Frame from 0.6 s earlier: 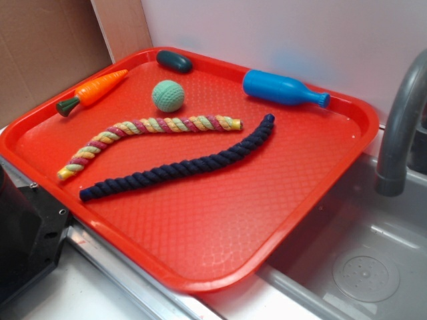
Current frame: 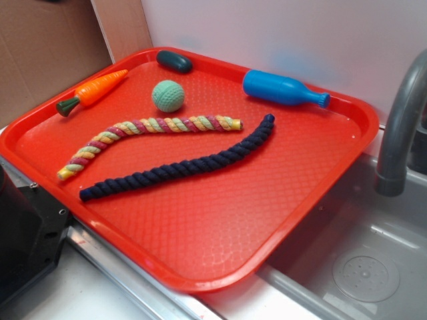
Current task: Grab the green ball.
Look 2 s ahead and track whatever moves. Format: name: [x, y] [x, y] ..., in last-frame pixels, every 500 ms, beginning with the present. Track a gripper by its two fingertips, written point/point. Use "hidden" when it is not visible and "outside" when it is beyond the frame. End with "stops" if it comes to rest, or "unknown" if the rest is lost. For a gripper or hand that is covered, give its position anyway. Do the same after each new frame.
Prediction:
green crocheted ball: [168, 96] [168, 96] [168, 98] [162, 100] [139, 73]
robot's right gripper: outside/[58, 4] [125, 44]/[173, 37] [136, 84]/[179, 83] [146, 114]/[178, 116] [137, 88]/[155, 90]

